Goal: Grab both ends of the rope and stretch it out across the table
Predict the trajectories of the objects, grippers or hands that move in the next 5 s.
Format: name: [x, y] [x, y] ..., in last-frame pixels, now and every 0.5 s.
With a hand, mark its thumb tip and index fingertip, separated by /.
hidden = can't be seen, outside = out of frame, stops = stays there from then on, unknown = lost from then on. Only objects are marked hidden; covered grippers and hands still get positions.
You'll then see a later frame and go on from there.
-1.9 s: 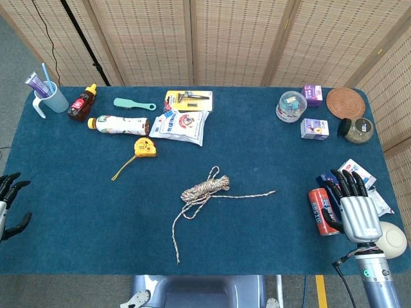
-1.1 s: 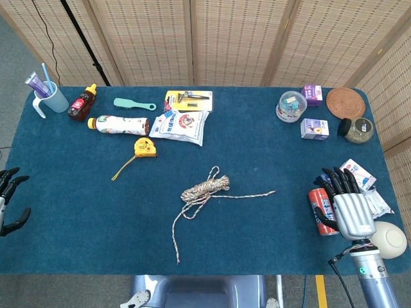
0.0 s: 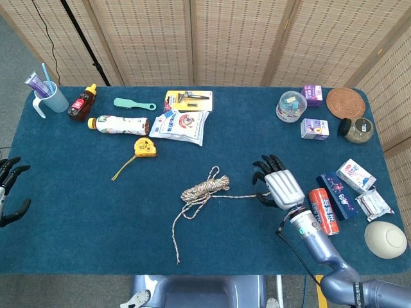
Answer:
left robot hand: [29, 199]/[30, 167] [33, 203]/[34, 171] [33, 207]/[35, 175] [33, 207]/[35, 175] [32, 207]/[34, 175] [30, 208]/[32, 176] [28, 208]/[30, 176] [29, 208]/[31, 176] [30, 209]/[33, 178] [33, 212]/[38, 181] [43, 220]/[52, 198]
right robot hand: [258, 194]/[254, 184] [253, 198]/[249, 188] [254, 196]/[250, 188] [256, 197]/[254, 191] stops

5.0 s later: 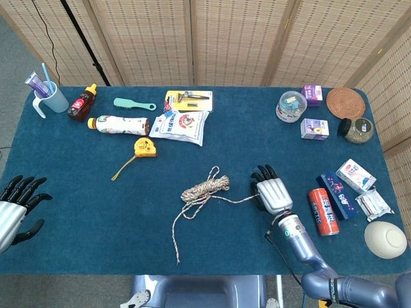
left robot hand: [43, 220]/[52, 198] [48, 221]/[58, 201] [76, 222]/[89, 205] [106, 224]/[120, 211] [124, 229]/[136, 220] [134, 232]/[145, 225] [139, 232]/[150, 225] [150, 232]/[160, 227] [157, 230]/[165, 225] [163, 230]/[171, 225] [167, 230]/[175, 225]

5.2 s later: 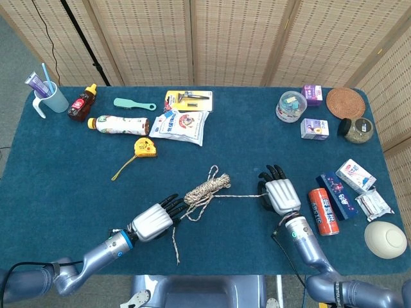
coiled beige rope: [208, 194] [209, 194] [209, 194] [210, 194] [209, 194] [209, 194] [209, 193] [206, 192] [202, 190] [193, 187] [190, 187]
left robot hand: [168, 230]/[176, 225] [173, 230]/[179, 225] [176, 229]/[180, 225] [177, 228]/[179, 225] [175, 227]/[179, 225] [175, 226]/[178, 224] [170, 221]/[173, 218] [154, 209]/[157, 205] [125, 195]/[127, 191] [92, 183]/[93, 179] [60, 177]/[62, 174]
right robot hand: [261, 196]/[260, 193] [262, 196]/[261, 193] [263, 196]/[262, 193] [263, 195]/[263, 192] [263, 195]/[263, 192] [263, 195]/[263, 192] [262, 194]/[261, 191] [262, 190]/[261, 186] [270, 182]/[269, 179] [287, 175]/[286, 172] [305, 170]/[304, 167]

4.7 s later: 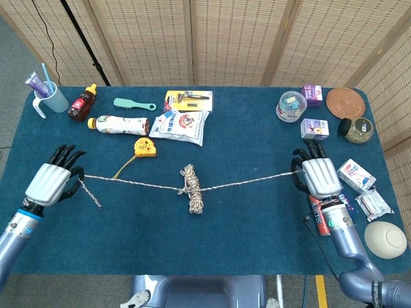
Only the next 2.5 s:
left robot hand: [80, 180]/[82, 177] [51, 175]/[53, 172] [38, 171]/[40, 168] [69, 172]/[71, 169] [101, 186]/[113, 154] [83, 190]/[91, 149]
right robot hand: [294, 173]/[293, 170] [310, 169]/[309, 166] [318, 167]/[318, 163] [296, 171]/[296, 167] [266, 188]/[262, 153] [284, 185]/[282, 141]

